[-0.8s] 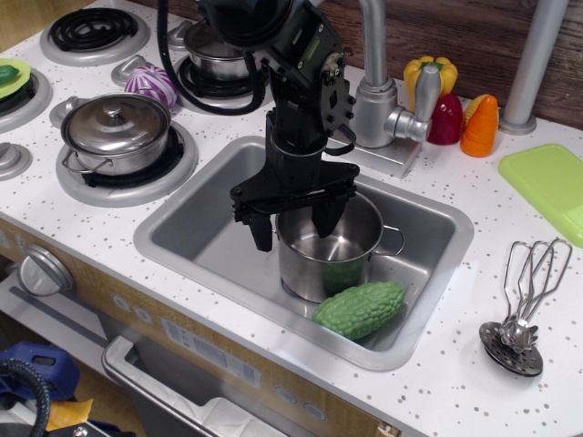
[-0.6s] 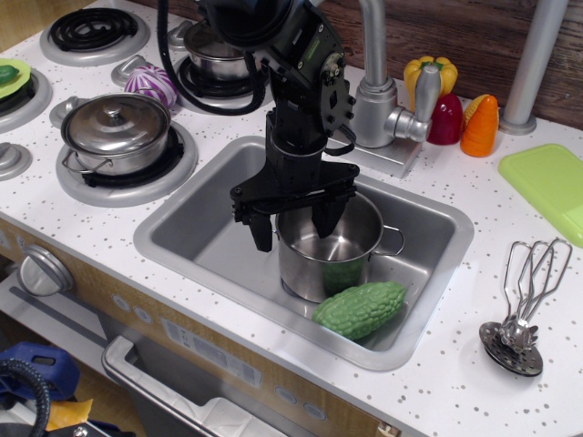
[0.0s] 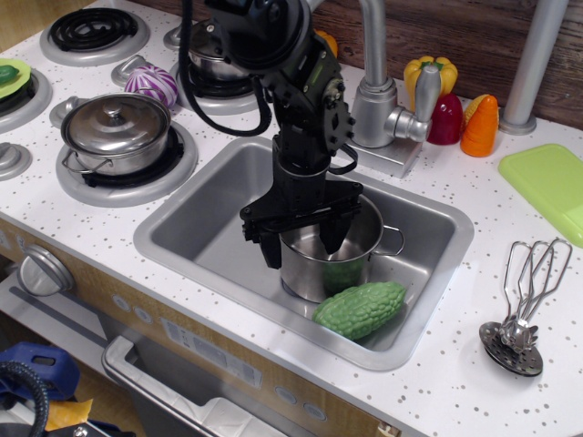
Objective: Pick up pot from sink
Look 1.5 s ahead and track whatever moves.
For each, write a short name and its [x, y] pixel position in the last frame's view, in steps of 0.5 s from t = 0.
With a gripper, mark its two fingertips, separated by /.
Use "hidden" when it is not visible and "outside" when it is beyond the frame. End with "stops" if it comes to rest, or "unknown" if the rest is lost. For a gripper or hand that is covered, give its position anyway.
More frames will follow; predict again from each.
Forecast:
open steel pot: [328, 244] [327, 243] [325, 237] [307, 204]
black robot gripper: [274, 267]/[332, 252] [281, 276]/[324, 260] [278, 267]/[302, 256] [256, 229]/[272, 222]

